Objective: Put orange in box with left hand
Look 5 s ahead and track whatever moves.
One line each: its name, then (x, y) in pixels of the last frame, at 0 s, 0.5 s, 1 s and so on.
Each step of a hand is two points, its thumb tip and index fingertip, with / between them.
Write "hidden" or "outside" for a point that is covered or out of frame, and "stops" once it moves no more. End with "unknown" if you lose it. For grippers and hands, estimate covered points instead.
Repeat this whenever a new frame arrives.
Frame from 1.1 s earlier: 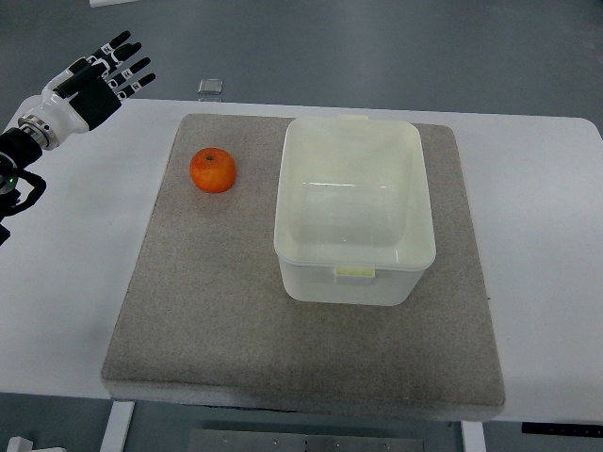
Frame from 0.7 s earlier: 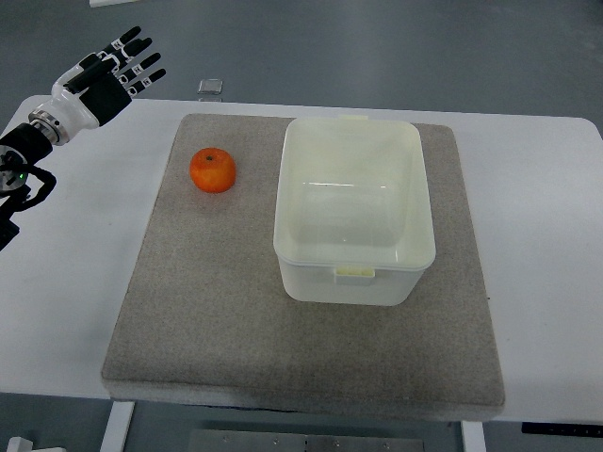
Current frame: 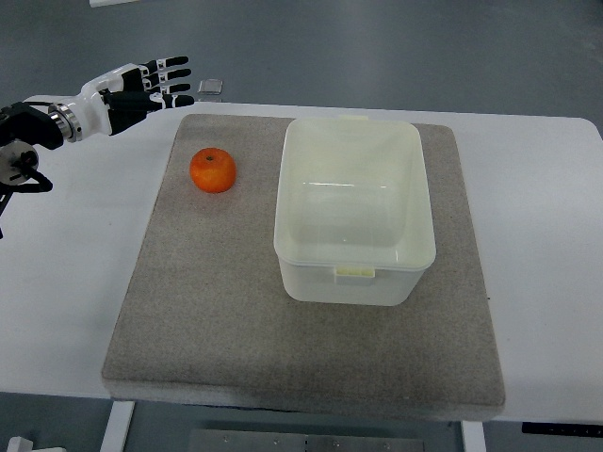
orange: (213, 170) (213, 170) (213, 170) (213, 170) (222, 141) (236, 91) (284, 109) (330, 165) (346, 210) (338, 198) (328, 181)
left robot hand: (193, 100)/(187, 59) (202, 160)/(221, 98) (200, 193)/(234, 134) (202, 195)/(233, 149) (211, 168)/(243, 125) (224, 121)/(261, 74) (267, 138)/(314, 95) (308, 189)/(361, 155) (317, 202)/(390, 156) (285, 145)/(324, 88) (251, 82)/(250, 16)

